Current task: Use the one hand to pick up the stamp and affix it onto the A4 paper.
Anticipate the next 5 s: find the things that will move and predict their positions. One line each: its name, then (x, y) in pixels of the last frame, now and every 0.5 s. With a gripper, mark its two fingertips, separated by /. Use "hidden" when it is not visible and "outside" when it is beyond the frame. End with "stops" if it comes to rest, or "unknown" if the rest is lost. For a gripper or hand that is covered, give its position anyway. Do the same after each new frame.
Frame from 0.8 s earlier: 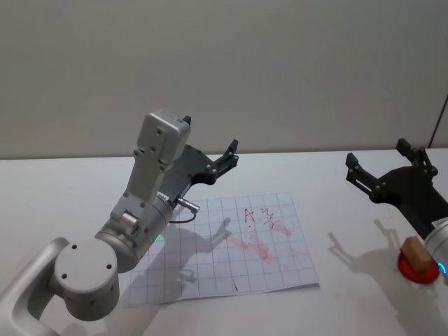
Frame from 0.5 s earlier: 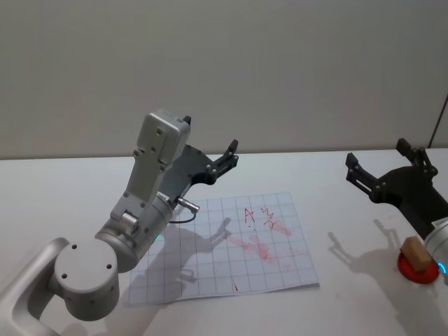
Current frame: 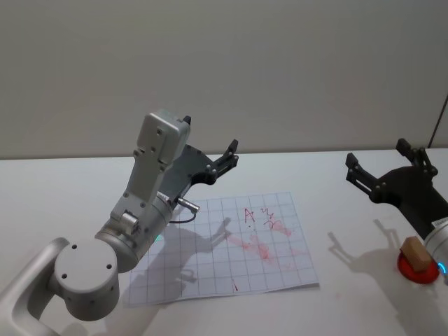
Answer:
wooden block stamp: (417, 254) (417, 254) (417, 254) (417, 254) (417, 254) (417, 254) (417, 254) (417, 254) (413, 245) (388, 219) (338, 209)
robot's right gripper: (349, 160)/(396, 146) (350, 161)/(397, 146) (367, 175)/(414, 159) (406, 222)/outside (414, 248)/outside (408, 261)/outside (398, 261)/(439, 242) (403, 255)/(425, 245) (408, 251)/(418, 247) (382, 218)/(392, 213) (331, 205)/(339, 199)

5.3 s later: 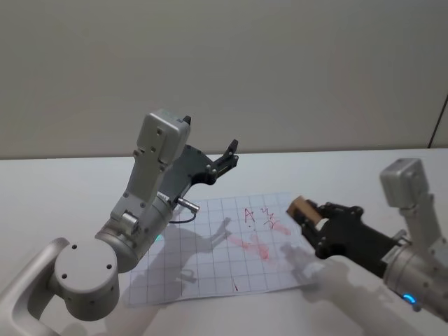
wooden block stamp: (305, 212) (265, 252) (255, 268) (248, 262) (285, 209) (353, 188) (416, 206) (439, 232) (433, 246) (428, 250) (427, 252)
grid paper with red marks: (217, 246) (217, 246) (214, 248) (208, 242) stops
robot's right gripper: (297, 216)/(305, 209) (257, 257)/(263, 249) (247, 275)/(253, 267) (240, 267)/(246, 259) (273, 205)/(281, 198) (344, 183)/(353, 178) (415, 210)/(425, 205) (431, 234)/(441, 230) (424, 247)/(433, 242) (411, 253)/(425, 245) (399, 259)/(431, 241)

